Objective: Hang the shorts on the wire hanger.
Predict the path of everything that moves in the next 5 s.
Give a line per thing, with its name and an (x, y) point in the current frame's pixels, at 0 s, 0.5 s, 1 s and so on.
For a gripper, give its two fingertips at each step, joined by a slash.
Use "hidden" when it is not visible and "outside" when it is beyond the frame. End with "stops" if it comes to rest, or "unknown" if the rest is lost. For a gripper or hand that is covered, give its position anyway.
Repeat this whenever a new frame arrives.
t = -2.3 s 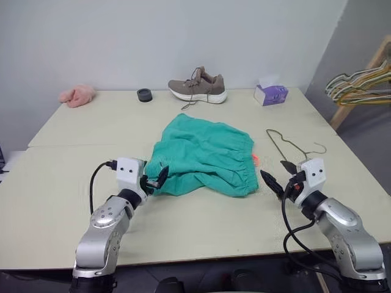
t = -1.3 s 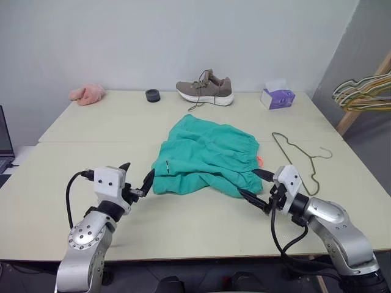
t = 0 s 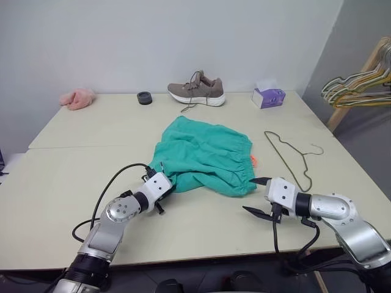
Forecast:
green shorts: (204, 158) (199, 159) (195, 186) (196, 203) (197, 217) (195, 221) (191, 223) stops
green wire hanger: (293, 159) (291, 158) (291, 158) (291, 158) (290, 158) (288, 157) (282, 155) (277, 154) (249, 148) (210, 151) (195, 156)
left gripper: (166, 177)/(176, 186) (166, 184)/(171, 188) (151, 232)/(155, 236) (153, 232)/(157, 248) (162, 219)/(166, 248) (177, 159)/(188, 182) (186, 143)/(198, 166) (188, 146)/(199, 170) (169, 140)/(181, 157) (155, 148)/(167, 161) (167, 177)/(171, 186)
right gripper: (249, 181)/(242, 206) (244, 186)/(243, 194) (252, 213)/(250, 218) (250, 209)/(252, 227) (246, 198)/(252, 230) (286, 157)/(276, 174) (304, 161)/(292, 170) (296, 171)/(290, 175) (275, 157)/(273, 160) (245, 145)/(245, 148) (232, 143)/(233, 147)

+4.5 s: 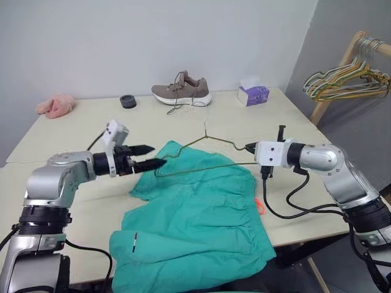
green shorts: (193, 222) (191, 223) (191, 223) (190, 223) (189, 223) (189, 223) (190, 223) (188, 223) (185, 224) stops
green wire hanger: (210, 151) (195, 156) (200, 160) (204, 165) (208, 170) (220, 171) (232, 173) (254, 183) (269, 193) (283, 201) (294, 206)
left gripper: (155, 148)/(167, 161) (167, 177)/(171, 186) (171, 181)/(175, 188) (176, 184)/(178, 190) (180, 188)/(181, 192) (173, 168)/(177, 175) (167, 147)/(174, 157) (164, 156)/(171, 167) (167, 168)/(173, 181) (169, 178)/(174, 191) (171, 176)/(177, 189)
right gripper: (245, 145)/(245, 148) (232, 143)/(233, 147) (232, 152)/(232, 163) (231, 160)/(232, 179) (229, 170)/(229, 190) (241, 178)/(240, 190) (253, 186)/(252, 189) (272, 205)/(271, 208) (284, 221)/(283, 224) (295, 233)/(294, 236) (302, 239)/(301, 242)

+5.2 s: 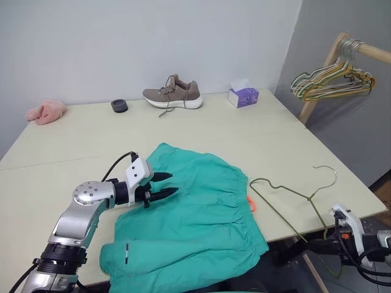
green shorts: (185, 224) (181, 224) stops
green wire hanger: (298, 210) (285, 202) (274, 211) (265, 200) (274, 205) (282, 210) (288, 215) (289, 214) (290, 212) (288, 214) (279, 218)
left gripper: (173, 175)/(179, 188) (173, 173)/(179, 186) (167, 165)/(175, 178) (159, 157)/(167, 169) (162, 160)/(170, 171) (166, 164)/(173, 175) (169, 167)/(176, 178) (170, 170)/(177, 182) (171, 174)/(178, 186) (173, 179)/(179, 192) (173, 181)/(179, 194)
right gripper: (306, 243)/(305, 246) (291, 235)/(290, 238) (287, 244)/(286, 247) (275, 231)/(274, 234) (285, 237)/(284, 240) (294, 244)/(293, 247) (301, 250)/(299, 253) (301, 249)/(300, 252) (302, 247)/(300, 250) (300, 249)/(298, 252) (293, 253)/(292, 256)

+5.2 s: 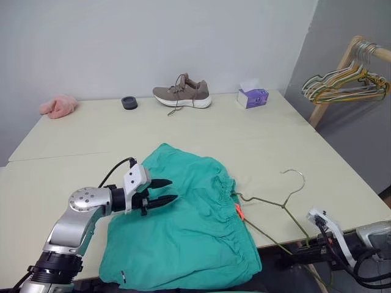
green shorts: (180, 223) (179, 223) (184, 217) (179, 219) (176, 223) (172, 224) (168, 223) (164, 223) (165, 221) (167, 218) (183, 211)
green wire hanger: (276, 220) (252, 206) (243, 176) (225, 172) (217, 177) (209, 175) (201, 170) (199, 156) (200, 151) (200, 144) (195, 137)
left gripper: (173, 182)/(178, 195) (171, 179)/(177, 192) (158, 146)/(172, 159) (171, 143)/(175, 168) (182, 164)/(180, 193) (179, 173)/(179, 192) (174, 179)/(175, 184) (176, 172)/(178, 174) (179, 168)/(180, 171) (178, 164)/(179, 166) (174, 163)/(175, 166)
right gripper: (290, 255)/(289, 258) (263, 237)/(262, 240) (247, 207)/(246, 209) (241, 194)/(240, 197) (238, 189)/(237, 192) (258, 181)/(257, 194) (284, 172)/(283, 198) (255, 195)/(245, 218) (231, 212)/(216, 229) (229, 207)/(217, 216) (241, 185)/(241, 188)

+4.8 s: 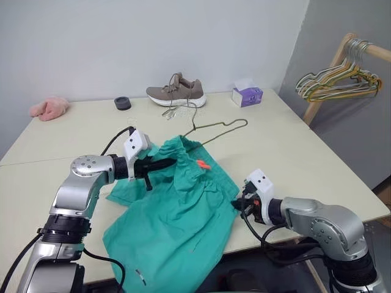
green shorts: (171, 215) (200, 204) (199, 212) (198, 212) (203, 214) (200, 217) (202, 217) (205, 217) (227, 209) (289, 200) (372, 171)
green wire hanger: (197, 137) (191, 137) (185, 159) (189, 172) (198, 175) (198, 181) (203, 180) (213, 175) (259, 172) (341, 172) hidden
left gripper: (176, 159)/(177, 162) (170, 169)/(171, 172) (157, 186)/(158, 188) (161, 191)/(162, 193) (171, 190)/(172, 193) (171, 196)/(172, 198) (175, 195)/(177, 197) (167, 164)/(172, 181) (182, 152)/(190, 173) (225, 147)/(230, 176) (263, 129)/(271, 164)
right gripper: (232, 201)/(231, 204) (256, 161)/(255, 163) (255, 167)/(254, 169) (247, 160)/(246, 163) (238, 154)/(233, 172) (244, 159)/(243, 186) (230, 168)/(229, 184) (239, 182)/(239, 184) (272, 193)/(272, 195) (338, 197)/(338, 200) outside

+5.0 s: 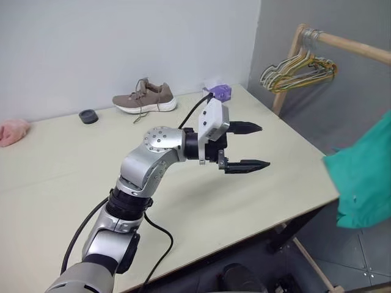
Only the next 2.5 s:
green shorts: (372, 171) (386, 194) (380, 174) (381, 174) (381, 179) (373, 174)
left gripper: (263, 129)/(271, 164) (266, 125)/(275, 161) (286, 113)/(295, 153) (293, 107)/(303, 147) (282, 110)/(290, 148) (188, 103)/(214, 116)

